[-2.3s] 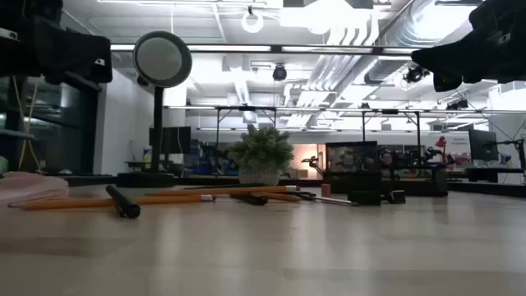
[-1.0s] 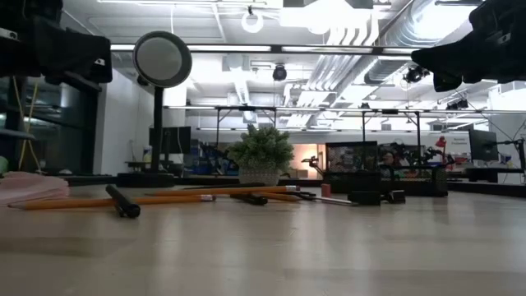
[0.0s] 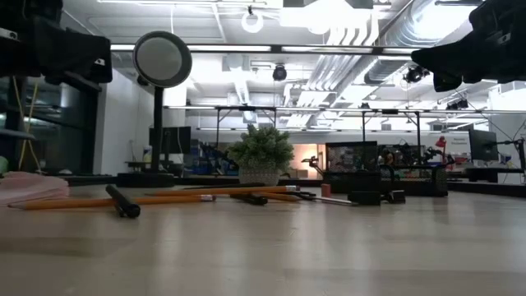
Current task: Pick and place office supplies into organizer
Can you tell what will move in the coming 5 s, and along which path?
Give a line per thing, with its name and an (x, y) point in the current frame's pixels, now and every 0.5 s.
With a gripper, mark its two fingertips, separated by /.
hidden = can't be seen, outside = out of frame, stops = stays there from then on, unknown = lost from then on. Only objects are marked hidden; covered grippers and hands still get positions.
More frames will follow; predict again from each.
robot's left gripper: (107, 44)/(107, 44) (107, 44)/(107, 44) (107, 43)/(106, 43) (110, 43)/(110, 43) outside outside (147, 4)/(146, 2) (166, 34)/(166, 33) (164, 48)/(163, 47) (162, 53)/(162, 52) (161, 57)/(160, 56)
robot's right gripper: (411, 57)/(411, 57) (411, 57)/(411, 57) (411, 57)/(411, 57) (411, 46)/(411, 46) (406, 21)/(406, 21) (357, 16)/(357, 16) (346, 93)/(346, 93) (325, 121)/(332, 128) (318, 126)/(328, 128) (302, 114)/(311, 117) (320, 149)/(332, 151)

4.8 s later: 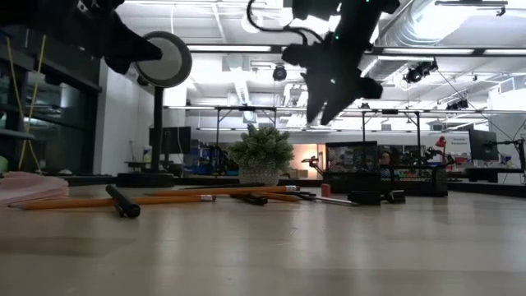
red eraser: (326, 191) (326, 191) (326, 191) (326, 191) (335, 177) (344, 163) (353, 150) stops
robot's right gripper: (311, 125)/(322, 128) (324, 170)/(337, 171) (316, 178)/(329, 179) (316, 191)/(329, 191) (318, 190)/(320, 190) (326, 143)/(326, 142) (345, 150)/(346, 149) (342, 153)/(345, 147) (342, 155)/(346, 146) (341, 158)/(346, 148) (342, 158)/(346, 151)

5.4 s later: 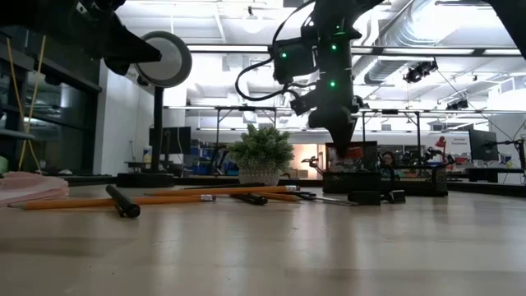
red eraser: (351, 153) (348, 154) (346, 155) (344, 157) (343, 158) (341, 160) (340, 168) (334, 173) hidden hidden hidden
robot's right gripper: (344, 155)/(344, 154) (337, 159)/(341, 156) (335, 161)/(339, 157) (338, 162)/(343, 160) (336, 161)/(336, 160) (333, 161)/(334, 161) (333, 179)/(336, 177) (317, 178)/(320, 175) (329, 162)/(333, 161) (359, 146)/(363, 146) (385, 171)/(390, 168)

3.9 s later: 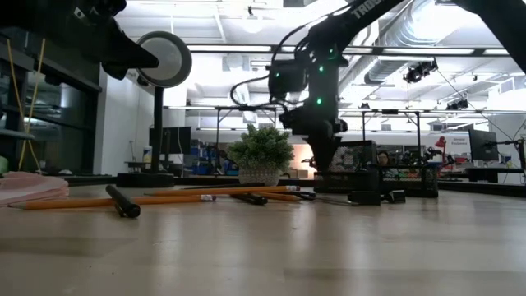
small black binder clip: (394, 197) (394, 197) (394, 197) (394, 197) (395, 197) (395, 197) (385, 185) (360, 157) (352, 149) (354, 155) (356, 158)
robot's right gripper: (323, 169)/(326, 168) (350, 147)/(354, 147) (373, 160)/(379, 158) (392, 192)/(398, 189) (374, 194)/(381, 192) (381, 204)/(388, 202) (377, 205)/(377, 205) (352, 159)/(352, 159) (347, 150)/(347, 150) (347, 152)/(348, 152) (350, 151)/(355, 150)

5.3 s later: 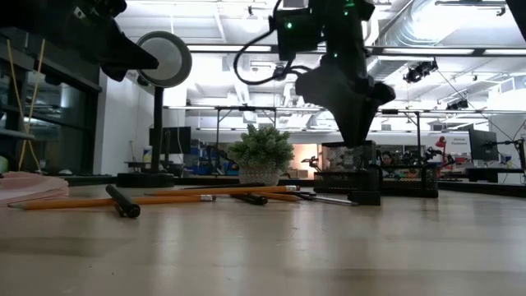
robot's right gripper: (354, 147)/(361, 147) (326, 144)/(332, 146) (370, 187)/(380, 185) (352, 197)/(365, 197) (353, 197)/(366, 197) (353, 196)/(365, 196) (342, 171)/(354, 171) (347, 183)/(359, 183) (349, 186)/(361, 185) (352, 195)/(363, 193) (354, 206)/(365, 203)

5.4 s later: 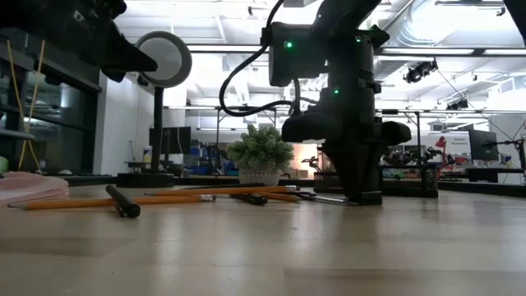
large black binder clip: (366, 198) (368, 184) (363, 167) hidden hidden hidden hidden hidden hidden hidden hidden
black-handled scissors: (317, 198) (317, 198) (317, 198) (317, 198) (317, 198) (317, 198) (317, 198) (317, 198) (315, 198) (328, 193) (335, 188)
robot's right gripper: (360, 206)/(361, 206) (364, 181)/(364, 181) (352, 159)/(352, 159) (343, 159)/(344, 159) (343, 161)/(345, 158) (298, 139)/(303, 141) (278, 156)/(287, 159) (267, 177)/(281, 179) (271, 200)/(284, 199) (281, 208)/(285, 208) (294, 169)/(297, 167)

